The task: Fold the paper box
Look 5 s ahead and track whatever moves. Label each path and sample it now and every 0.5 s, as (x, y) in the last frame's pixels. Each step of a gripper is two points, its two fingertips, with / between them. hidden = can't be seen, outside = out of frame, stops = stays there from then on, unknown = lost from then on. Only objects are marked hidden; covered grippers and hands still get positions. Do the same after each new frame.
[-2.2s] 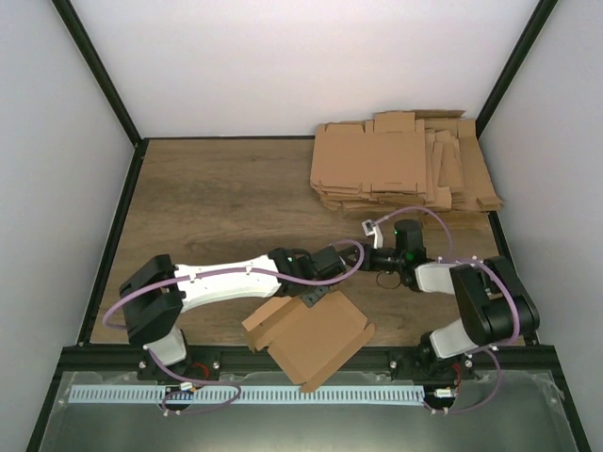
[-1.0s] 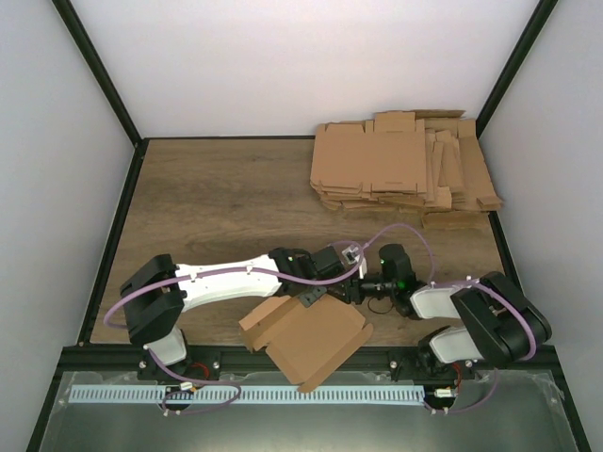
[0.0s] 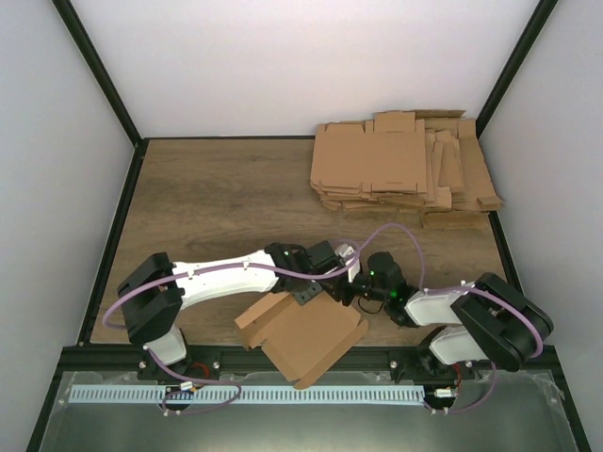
brown cardboard box: (302, 332) (302, 329) (298, 323) (292, 317) stops
robot's left gripper: (300, 278)/(310, 291) (300, 278)/(310, 292) (295, 272)/(315, 289) (287, 242)/(307, 249) (277, 244)/(292, 246) (263, 243)/(290, 244) (276, 257)/(295, 259) (283, 261)/(298, 263) (286, 264)/(300, 265) stops
robot's right gripper: (316, 280)/(322, 273) (316, 275)/(320, 272) (314, 268)/(316, 267) (310, 268)/(311, 267) stops

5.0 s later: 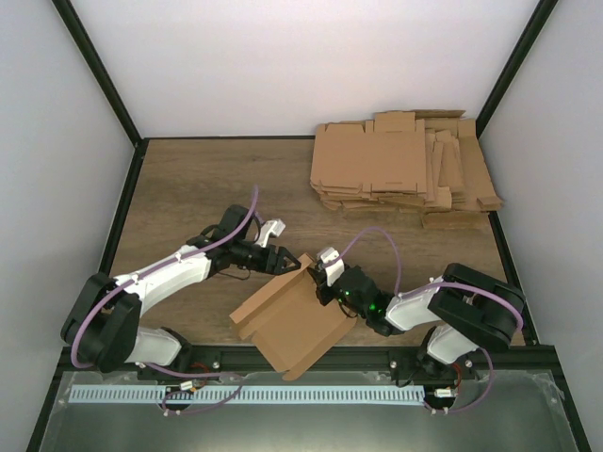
robot's left gripper: (287, 264)/(300, 266) (287, 264)/(300, 266) (290, 266)/(300, 268) (292, 267)/(301, 268) (292, 263)/(301, 264) (292, 262)/(301, 262) (292, 261)/(301, 261) (289, 258)/(304, 258) (281, 247)/(299, 248) (286, 253)/(296, 253) (288, 250)/(298, 250)
robot's right gripper: (308, 269)/(310, 267) (308, 269)/(310, 267) (308, 269)/(310, 267) (305, 268)/(310, 265) (303, 264)/(309, 258) (306, 262)/(311, 258) (303, 257)/(305, 256) (303, 256)/(304, 255) (303, 255)/(304, 254) (301, 254)/(302, 253) (303, 249)/(304, 248)

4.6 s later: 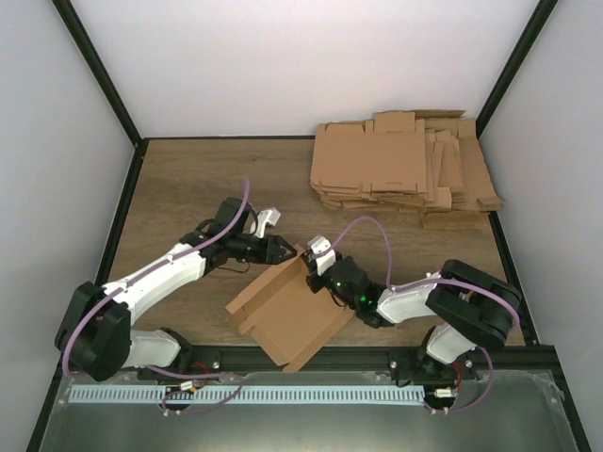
brown cardboard box: (289, 308) (289, 305) (293, 307) (293, 306) (295, 304) (296, 304) (293, 304) (290, 303) (288, 302) (290, 298) (301, 266)
robot's left gripper: (286, 253)/(297, 254) (288, 250)/(298, 250) (285, 259)/(296, 258) (288, 260)/(298, 260) (288, 258)/(299, 258) (289, 258)/(300, 258) (289, 257)/(300, 257) (286, 253)/(302, 253) (287, 255)/(300, 255) (287, 255)/(300, 255) (263, 198)/(291, 206)
robot's right gripper: (301, 253)/(302, 252) (303, 249)/(304, 248) (304, 263)/(314, 256) (303, 259)/(311, 253) (302, 254)/(303, 254) (300, 252)/(305, 248) (303, 250)/(304, 249) (300, 252)/(307, 247) (303, 266)/(312, 259) (305, 262)/(306, 261) (310, 254)/(312, 253)

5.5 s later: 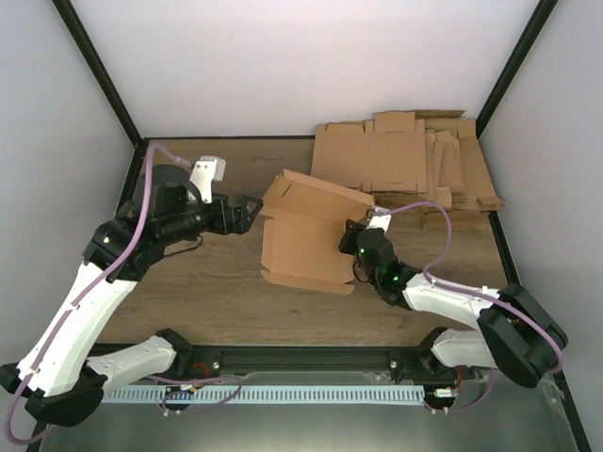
brown cardboard box: (313, 232) (319, 228) (321, 229) (322, 231) (317, 234) (305, 219) (281, 229) (274, 242) (274, 252) (275, 254) (279, 249)
robot's left gripper: (228, 198)/(262, 202) (213, 235)/(247, 230) (249, 235)/(270, 234) (251, 228)/(274, 225) (267, 239)/(278, 236) (271, 228)/(271, 227) (251, 222)/(251, 222) (241, 234)/(242, 234) (248, 241)/(248, 241) (249, 242)/(251, 242) (252, 243)/(257, 245)
robot's right gripper: (349, 221)/(350, 222) (356, 222)/(358, 222) (354, 225)/(356, 225) (356, 229)/(357, 229) (353, 228)/(354, 229) (338, 230)/(351, 235) (314, 258)/(332, 259) (318, 261)/(341, 256) (336, 240)/(358, 239) (323, 232)/(336, 230) (321, 229)/(337, 225)

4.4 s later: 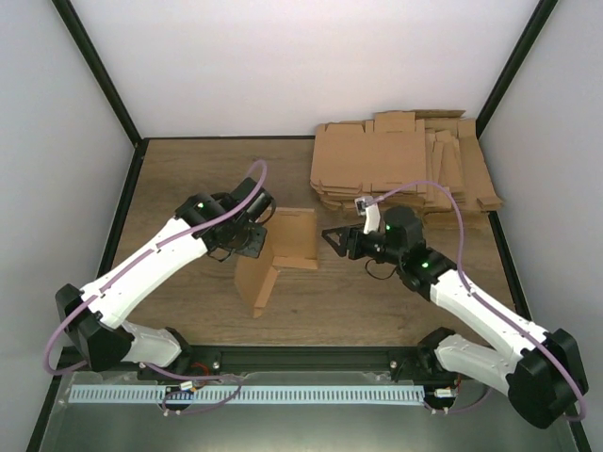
brown cardboard box: (275, 254) (278, 250) (284, 248) (287, 247) (290, 246) (291, 245) (291, 245) (291, 245) (291, 247) (288, 246) (285, 243)
robot's left gripper: (249, 242)/(250, 242) (251, 244)/(256, 246) (254, 240)/(268, 246) (262, 233)/(281, 240) (253, 210)/(273, 213) (259, 219)/(276, 223) (264, 230)/(273, 233) (260, 238)/(267, 240) (260, 239)/(267, 241) (260, 239)/(267, 241) (253, 216)/(276, 224)
robot's right gripper: (324, 233)/(337, 230) (320, 229)/(335, 226) (320, 221)/(341, 209) (313, 219)/(331, 202) (314, 215)/(323, 205) (312, 217)/(320, 208) (310, 217)/(319, 208) (314, 212)/(334, 195) (309, 217)/(325, 202) (316, 209)/(320, 205) (317, 203)/(317, 202)

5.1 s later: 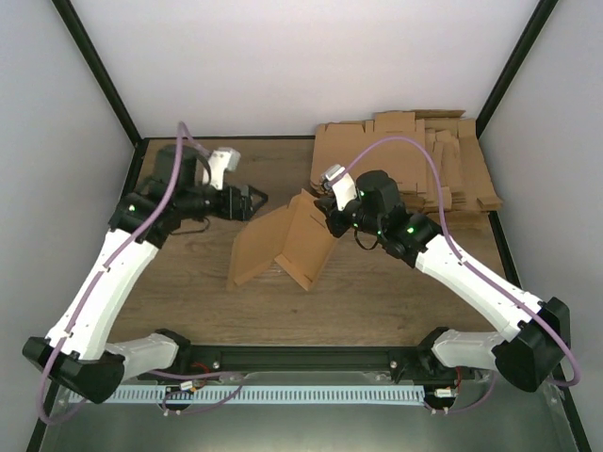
brown cardboard box: (284, 242) (280, 240) (279, 240) (282, 240) (286, 239) (279, 244) (280, 247) (281, 253) (294, 260) (310, 258) (312, 252)
robot's left gripper: (241, 193)/(267, 198) (227, 180)/(252, 175) (248, 193)/(265, 185) (263, 207)/(277, 204) (265, 215)/(277, 214) (261, 208)/(270, 203) (275, 212)/(282, 208) (276, 220)/(281, 218) (276, 223)/(280, 221) (276, 226)/(281, 227) (273, 226)/(280, 226)
robot's right gripper: (316, 202)/(316, 202) (313, 200)/(313, 200) (311, 202)/(312, 202) (310, 200)/(311, 200) (308, 202)/(309, 202) (302, 207)/(303, 206) (298, 204)/(298, 204) (294, 209)/(295, 208) (289, 205)/(289, 204) (285, 201)/(286, 199) (294, 198)/(299, 193)

